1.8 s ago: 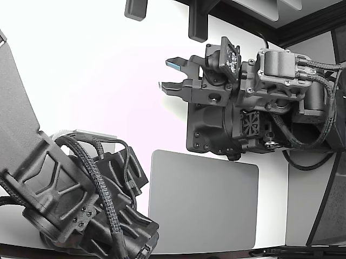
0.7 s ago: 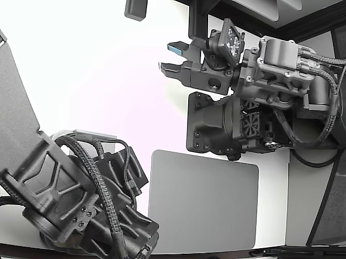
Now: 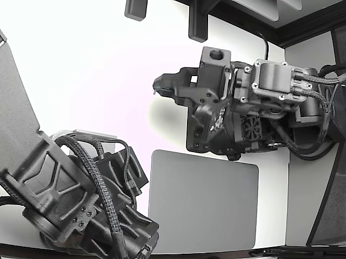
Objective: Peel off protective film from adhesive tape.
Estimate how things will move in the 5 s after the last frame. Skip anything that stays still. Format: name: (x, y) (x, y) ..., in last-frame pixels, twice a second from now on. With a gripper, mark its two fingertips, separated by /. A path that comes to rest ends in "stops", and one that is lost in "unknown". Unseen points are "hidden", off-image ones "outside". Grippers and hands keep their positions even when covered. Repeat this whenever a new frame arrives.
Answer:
right gripper: (155, 87)/(154, 86) (146, 100)/(146, 100) (137, 113)/(138, 115) (130, 120)/(131, 122) (125, 123)/(126, 125) (122, 126)/(123, 129) (122, 127)/(123, 129) (121, 128)/(122, 130) stops

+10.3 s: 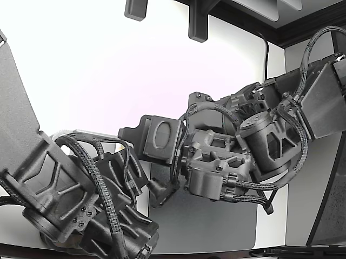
right gripper: (118, 133)/(119, 135) (119, 133)/(120, 135) (121, 134)/(122, 137) (122, 135)/(123, 137) (122, 137)/(123, 139) (122, 136)/(123, 138) (122, 135)/(123, 138) (122, 137)/(123, 139) (122, 139)/(123, 141) (121, 140)/(122, 142) (121, 141)/(122, 144)

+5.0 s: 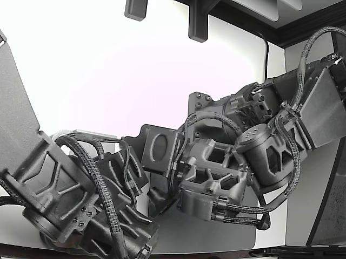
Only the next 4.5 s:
right gripper: (121, 141)/(122, 144) (118, 141)/(119, 144) (118, 140)/(119, 142) (122, 140)/(123, 142) (123, 140)/(124, 142) (129, 133)/(130, 135) (154, 95)/(155, 106) (187, 56)/(180, 77) (193, 42)/(183, 68) (165, 63)/(161, 86)

